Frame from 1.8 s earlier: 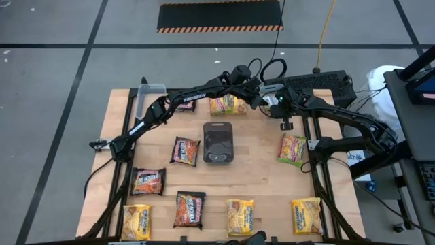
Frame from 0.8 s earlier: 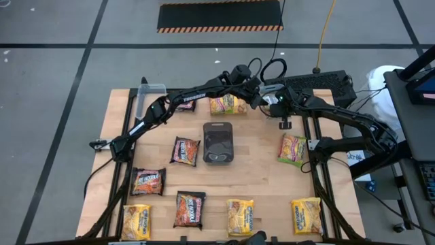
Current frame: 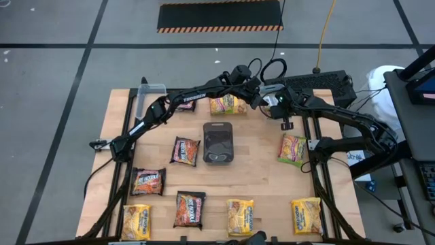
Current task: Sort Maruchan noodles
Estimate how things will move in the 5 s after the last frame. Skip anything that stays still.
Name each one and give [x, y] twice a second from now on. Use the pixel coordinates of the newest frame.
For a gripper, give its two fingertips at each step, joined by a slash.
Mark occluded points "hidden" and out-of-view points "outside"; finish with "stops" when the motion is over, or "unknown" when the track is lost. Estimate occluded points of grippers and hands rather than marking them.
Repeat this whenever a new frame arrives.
robot's left gripper: [268, 105]/[268, 105] [266, 102]/[266, 102] [252, 99]/[252, 99] [248, 91]/[248, 91] [245, 96]/[245, 96] [240, 98]/[240, 98] [236, 98]/[236, 99] stops
robot's right gripper: [276, 110]/[276, 110] [276, 109]/[276, 109] [284, 100]/[284, 100] [291, 100]/[291, 100] [278, 101]/[278, 101] [274, 99]/[274, 97] [266, 109]/[266, 106] [267, 111]/[266, 108] [267, 109]/[267, 106] [273, 108]/[273, 106] [275, 104]/[275, 104]

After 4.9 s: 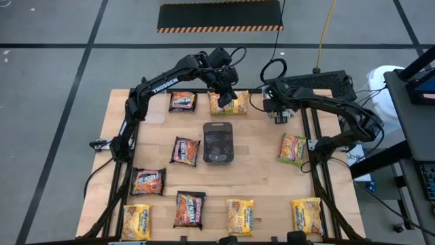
robot's right gripper: [274, 104]/[274, 104] [280, 107]/[280, 107] [278, 109]/[278, 109] [277, 111]/[277, 111] [277, 111]/[277, 111] [278, 110]/[278, 108] [276, 118]/[276, 115] [276, 122]/[276, 120] [275, 120]/[274, 118] stops

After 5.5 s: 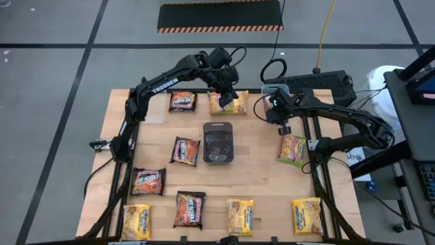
robot's right gripper: [272, 118]/[272, 116] [271, 116]/[270, 113] [273, 117]/[273, 115] [272, 116]/[272, 114] [274, 115]/[274, 115] [276, 113]/[276, 113] [275, 112]/[275, 112] [277, 114]/[277, 114] [277, 114]/[277, 114] [277, 115]/[277, 113] [274, 107]/[274, 105]

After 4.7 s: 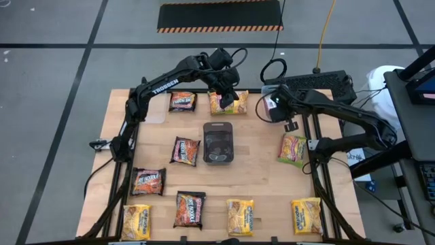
robot's left gripper: [238, 99]/[238, 99] [238, 98]/[238, 99] [232, 91]/[232, 91] [222, 89]/[222, 89] [218, 82]/[218, 82] stops
robot's right gripper: [278, 113]/[278, 111] [272, 102]/[272, 99] [267, 84]/[267, 83] [264, 76]/[264, 76] [282, 84]/[282, 83] [284, 88]/[284, 88] [276, 95]/[276, 95] [273, 102]/[273, 102] [268, 105]/[268, 105] [268, 102]/[268, 102] [270, 105]/[271, 101]

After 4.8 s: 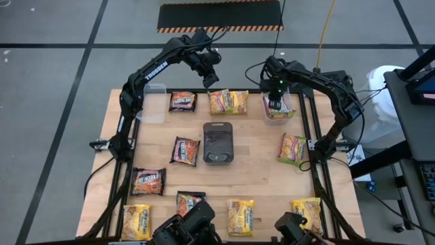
robot's left gripper: [218, 80]/[218, 81] [218, 80]/[218, 81] [220, 79]/[220, 79] [226, 69]/[226, 70] [236, 57]/[236, 57] [252, 54]/[252, 54] [265, 64]/[265, 64] [258, 80]/[258, 80] [250, 78]/[250, 78] [243, 72]/[243, 72] [239, 70]/[239, 70]
robot's right gripper: [269, 100]/[270, 98] [272, 107]/[272, 104] [274, 103]/[275, 99] [275, 83]/[277, 80] [283, 71]/[286, 68] [289, 66]/[292, 63] [290, 64]/[294, 61] [288, 73]/[291, 70] [270, 73]/[273, 70] [276, 70]/[279, 67] [272, 82]/[275, 81]

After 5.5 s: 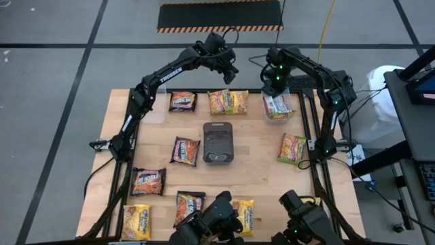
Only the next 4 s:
robot's right gripper: [274, 99]/[277, 98] [276, 104]/[278, 102] [273, 106]/[275, 103] [274, 110]/[276, 107] [274, 107]/[274, 107] [273, 105]/[273, 105] [267, 111]/[268, 107] [264, 104]/[264, 99] [259, 101]/[260, 96]

